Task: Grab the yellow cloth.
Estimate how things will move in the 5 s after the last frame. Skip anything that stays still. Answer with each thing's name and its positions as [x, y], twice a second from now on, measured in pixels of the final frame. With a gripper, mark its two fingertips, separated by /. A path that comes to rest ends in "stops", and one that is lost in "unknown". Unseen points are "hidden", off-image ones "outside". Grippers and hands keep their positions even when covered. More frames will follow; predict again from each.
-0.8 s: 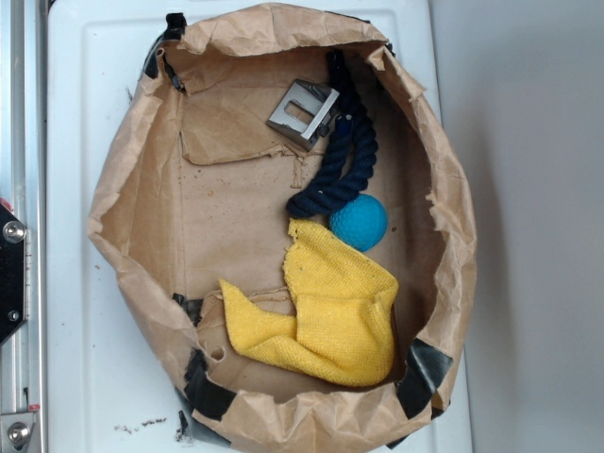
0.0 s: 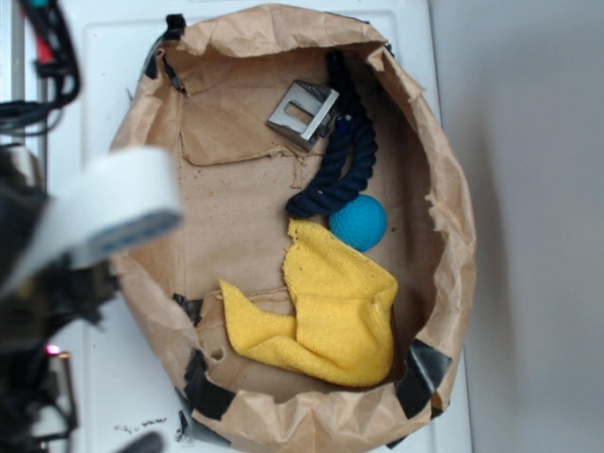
yellow cloth: [323, 313] [323, 313] [323, 313] [323, 313] [323, 313] [323, 313] [323, 313] [325, 320] [327, 327] [319, 312] [303, 282]
blue dimpled ball: [359, 223] [359, 223] [359, 223] [359, 223] hidden hidden hidden hidden [375, 227] stops
dark blue rope: [343, 151] [343, 151] [343, 151] [343, 151] [343, 151] [343, 151] [343, 151] [343, 162] [343, 173] hidden hidden
black robot gripper: outside outside outside [260, 236]/[340, 231] [265, 243]/[343, 237] [272, 251]/[347, 243] [278, 260]/[351, 250] [288, 289]/[343, 280] [298, 319]/[335, 311] [298, 307]/[326, 300] [291, 267]/[316, 262]

